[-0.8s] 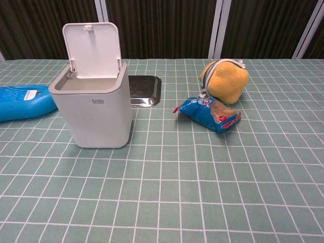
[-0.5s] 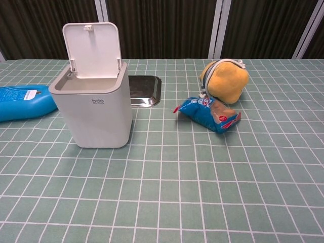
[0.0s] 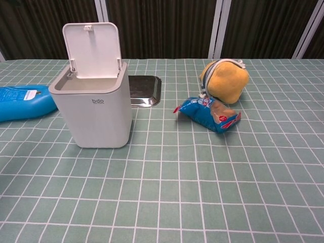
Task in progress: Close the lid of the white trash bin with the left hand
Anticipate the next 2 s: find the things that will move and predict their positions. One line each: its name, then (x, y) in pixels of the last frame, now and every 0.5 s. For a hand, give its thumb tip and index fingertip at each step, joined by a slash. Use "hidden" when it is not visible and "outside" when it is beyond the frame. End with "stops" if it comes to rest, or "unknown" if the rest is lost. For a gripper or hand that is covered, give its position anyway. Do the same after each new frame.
white trash bin lid: (93, 51) (93, 51) (91, 54) (90, 69) (90, 77)
left robot hand: outside (89, 27)/(100, 16) (88, 44)/(102, 29) (70, 82)/(92, 68) (60, 94)/(88, 71)

